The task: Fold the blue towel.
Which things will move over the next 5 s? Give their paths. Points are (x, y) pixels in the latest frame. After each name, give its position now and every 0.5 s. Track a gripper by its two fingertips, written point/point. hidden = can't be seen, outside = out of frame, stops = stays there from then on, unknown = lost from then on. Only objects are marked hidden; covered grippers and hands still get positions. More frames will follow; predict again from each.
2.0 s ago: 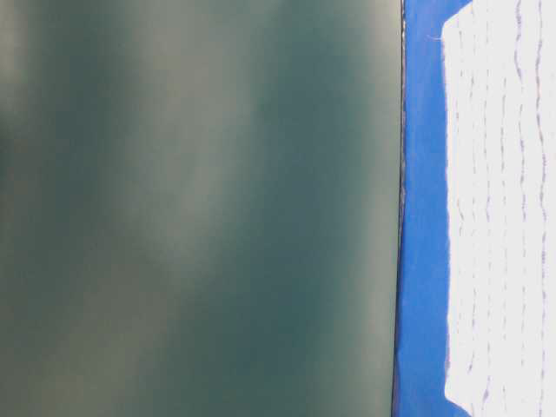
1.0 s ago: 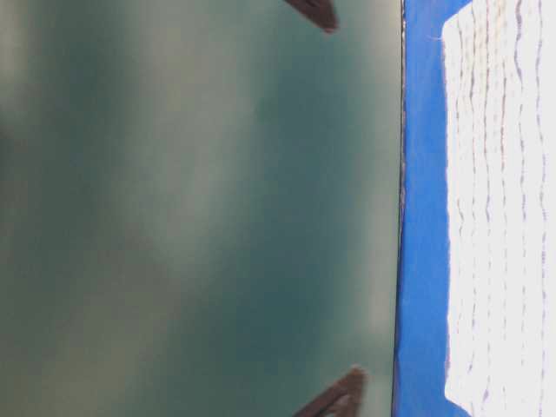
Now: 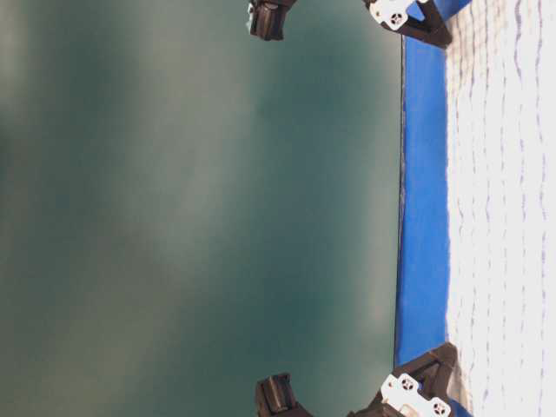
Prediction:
white towel with blue stripes: (502, 208) (502, 208) (492, 208) (483, 208) (514, 200) (529, 202) (533, 208) (533, 208) (533, 208) (528, 208) (524, 207)
left gripper: (454, 347)/(450, 344) (451, 351)/(448, 348) (423, 351)/(420, 349) (412, 361)/(408, 359) (485, 398)/(482, 393) outside outside outside (475, 415)/(470, 411) (481, 415)/(476, 412) (487, 415)/(482, 414)
right gripper: (450, 43)/(446, 47) (449, 43)/(445, 47) (414, 47)/(410, 51) (400, 43)/(397, 47) outside outside outside outside outside outside outside

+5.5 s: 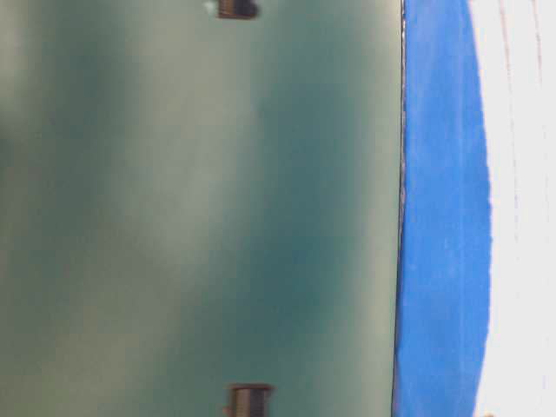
white towel with blue stripes: (520, 206) (441, 207) (426, 176) (429, 137) (420, 63) (461, 40) (486, 129) (485, 135) (491, 158) stops
left gripper: (493, 415)/(487, 415) (378, 410)/(374, 407) (353, 288)/(349, 285) (352, 137)/(347, 133) (338, 22)/(334, 21) (422, 0)/(416, 0) (533, 128)/(526, 123) (545, 151)/(534, 145) (496, 158)/(484, 150) (348, 221)/(340, 216) (279, 285)/(270, 282)
right gripper: outside outside outside (278, 122)/(275, 126) (288, 96)/(285, 101) (322, 100)/(319, 104) (356, 176)/(352, 181) (354, 179)/(351, 183) (330, 182)/(327, 186) (287, 132)/(282, 136) (260, 75)/(255, 77)

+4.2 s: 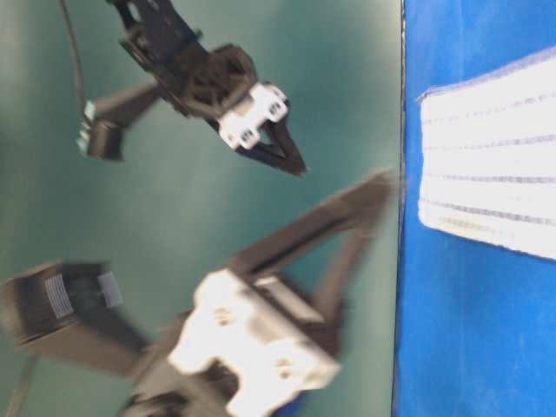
white towel with blue stripes: (492, 158) (492, 158) (492, 158) (492, 158) (492, 158) (492, 158) (492, 158) (491, 159) (483, 167) (475, 170) (469, 167)
left gripper: (394, 178)/(386, 173) (325, 243)/(316, 239) (256, 308)/(246, 305) (222, 327)/(213, 325) (290, 260)/(283, 256) (385, 221)/(380, 216) (411, 219)/(407, 209) (431, 218)/(428, 205) (413, 223)/(410, 216) (393, 224)/(390, 219) (379, 222)/(376, 217)
right gripper: (305, 169)/(301, 174) (278, 112)/(273, 116) (250, 55)/(245, 57) (246, 23)/(240, 26) (309, 57)/(304, 61) (390, 98)/(386, 102) (413, 99)/(409, 104) (430, 102)/(426, 107) (406, 112)/(403, 117) (384, 113)/(381, 118) (372, 104)/(369, 109)

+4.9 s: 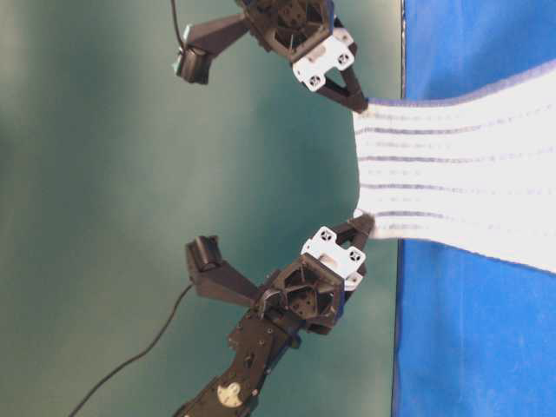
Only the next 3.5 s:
white towel with blue stripes: (467, 168) (487, 165) (507, 162) (513, 160) (515, 159) (515, 161) (515, 165) (515, 166)
left gripper: (373, 221)/(369, 215) (433, 232)/(428, 226) (493, 244)/(486, 237) (531, 256)/(522, 248) (549, 266)/(530, 257) (468, 298)/(443, 283) (320, 350)/(298, 322) outside
right gripper: (366, 107)/(362, 111) (423, 86)/(418, 92) (479, 64)/(473, 72) (514, 52)/(506, 61) (537, 47)/(526, 57) (450, 34)/(440, 45) (289, 12)/(281, 23) outside

